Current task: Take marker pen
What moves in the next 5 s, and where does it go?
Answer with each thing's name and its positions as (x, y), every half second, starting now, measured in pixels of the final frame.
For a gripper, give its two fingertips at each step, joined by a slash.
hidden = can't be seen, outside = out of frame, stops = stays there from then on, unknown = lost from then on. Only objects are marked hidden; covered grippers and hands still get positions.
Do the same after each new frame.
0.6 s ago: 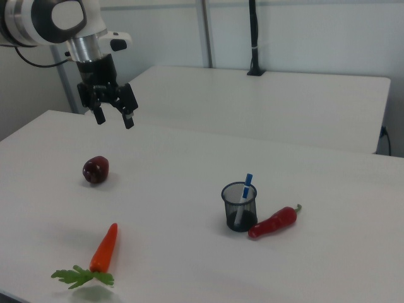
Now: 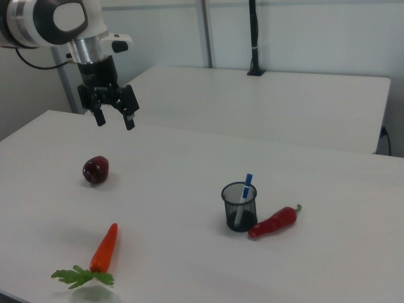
blue and white marker pen: (243, 199) (243, 199) (243, 199) (243, 199) (243, 200) (244, 201) (245, 200) (245, 190) (236, 167) (224, 146) (178, 151)
gripper: (131, 128)/(105, 125) (163, 138)/(136, 133) (222, 156)/(196, 149) (253, 173)/(226, 165) (260, 182)/(243, 177) (256, 186)/(248, 184) (254, 184)/(249, 182) (255, 171)/(249, 169) (251, 138)/(246, 136) (233, 125)/(228, 124) (181, 127)/(177, 125)

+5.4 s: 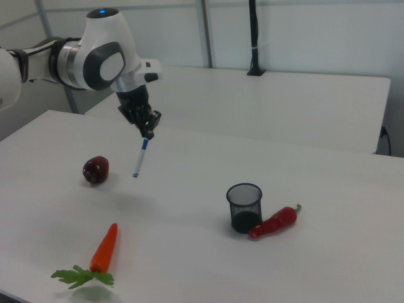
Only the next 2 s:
blue and white marker pen: (141, 155) (135, 173) (130, 190) (132, 194) (135, 197)
gripper: (150, 139)/(146, 137) (137, 161)/(132, 160) (140, 175)/(136, 173) (145, 176)/(133, 172) (152, 166)/(129, 159)

